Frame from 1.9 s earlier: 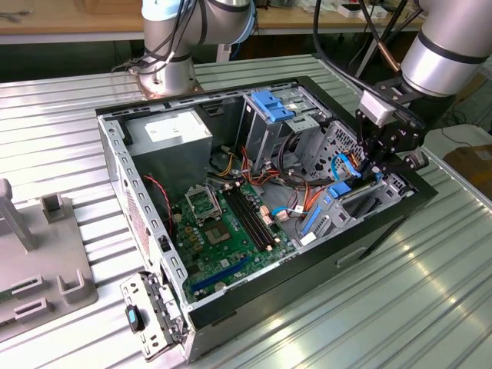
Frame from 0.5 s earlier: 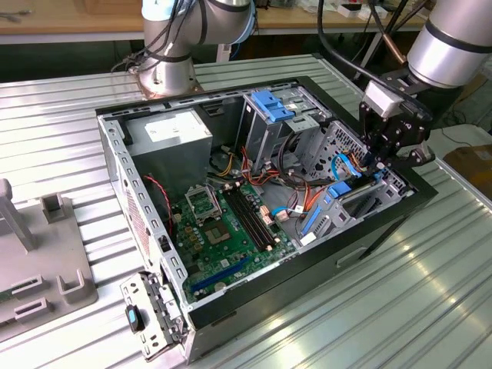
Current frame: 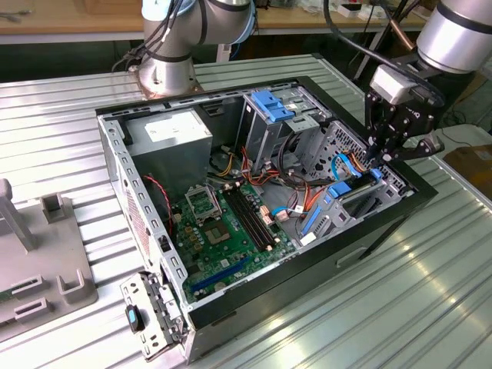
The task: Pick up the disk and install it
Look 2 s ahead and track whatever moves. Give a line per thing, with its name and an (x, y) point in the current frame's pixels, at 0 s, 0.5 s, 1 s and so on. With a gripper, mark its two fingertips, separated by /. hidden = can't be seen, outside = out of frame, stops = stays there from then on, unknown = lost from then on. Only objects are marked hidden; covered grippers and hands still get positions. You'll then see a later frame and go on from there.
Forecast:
gripper: (374, 157)/(380, 163) (376, 154)/(382, 160) (356, 155)/(362, 161) (350, 152)/(356, 158) (348, 153)/(354, 159)

